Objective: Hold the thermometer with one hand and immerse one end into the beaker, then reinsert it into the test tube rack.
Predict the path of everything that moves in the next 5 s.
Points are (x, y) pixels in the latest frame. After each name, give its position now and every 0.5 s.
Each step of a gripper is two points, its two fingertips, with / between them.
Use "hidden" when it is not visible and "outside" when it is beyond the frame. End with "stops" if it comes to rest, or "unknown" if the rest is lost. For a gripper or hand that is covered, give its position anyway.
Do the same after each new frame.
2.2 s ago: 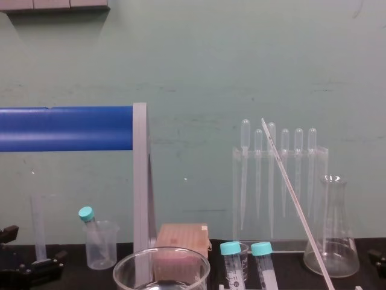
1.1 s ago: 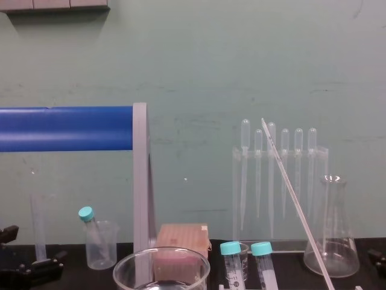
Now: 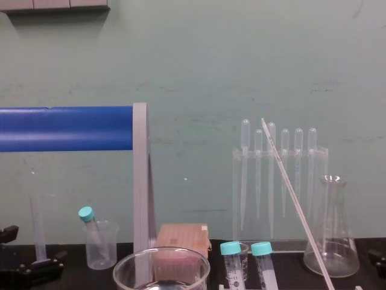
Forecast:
right black gripper: (372, 255)/(385, 243) (374, 214)/(385, 208) (344, 122)/(376, 119) (290, 112)/(332, 109) (268, 144)/(310, 144) (261, 163)/(303, 162) (256, 174)/(297, 172) (252, 176)/(293, 174) (252, 178)/(289, 175) (256, 177)/(285, 175) (261, 177)/(281, 175)

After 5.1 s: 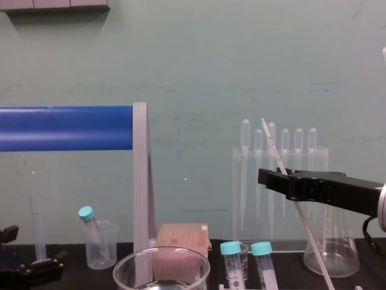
glass thermometer: (308, 232) (309, 232) (309, 227) (310, 193) (294, 135) (249, 86) (213, 85) (182, 117) (155, 148) (148, 175) (147, 187)
right black gripper: (262, 176)/(280, 175) (267, 176)/(276, 175) (271, 170)/(275, 169) (274, 132)/(279, 131) (264, 70)/(268, 70) (226, 20)/(230, 20) (190, 18)/(194, 18) (154, 48)/(158, 48) (124, 78)/(128, 78) (116, 114)/(120, 114) (114, 128)/(118, 128)

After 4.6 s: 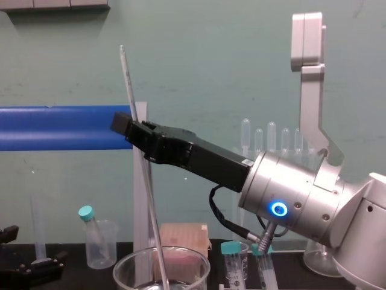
right black gripper: (115, 121)/(119, 121) (115, 128)/(119, 128) (120, 128)/(125, 128) stops

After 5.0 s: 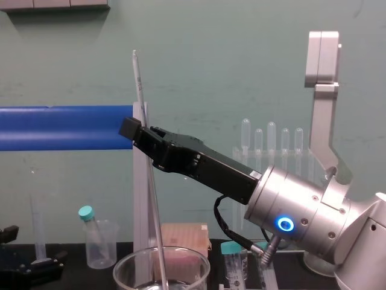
glass thermometer: (152, 184) (152, 184) (152, 184) (152, 184) (152, 184) (152, 179) (154, 151) (156, 124) (221, 97) (302, 71) (333, 118)
right black gripper: (122, 126)/(127, 126) (122, 126)/(127, 126) (122, 126)/(127, 126) (122, 126)/(127, 126) (122, 126)/(127, 126) (123, 119)/(127, 119) (125, 86)/(129, 86) (127, 53)/(131, 53) (193, 26)/(197, 26) (275, 0)/(279, 0) (307, 52)/(311, 52)

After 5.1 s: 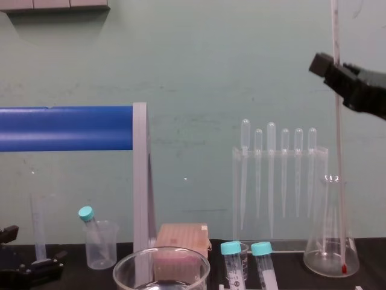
glass thermometer: (339, 127) (336, 153) (329, 169) (324, 187) (323, 205) (324, 211) (324, 210) (325, 215) (314, 234) (310, 233) (310, 233)
right black gripper: (314, 62)/(318, 62) (311, 87)/(315, 87) (302, 105)/(307, 105) (297, 124)/(302, 124) (296, 144)/(300, 144) (297, 150)/(301, 150) (297, 149)/(301, 149) (287, 147)/(306, 146) (281, 147)/(311, 146) (286, 144)/(320, 143) (332, 151)/(361, 149)

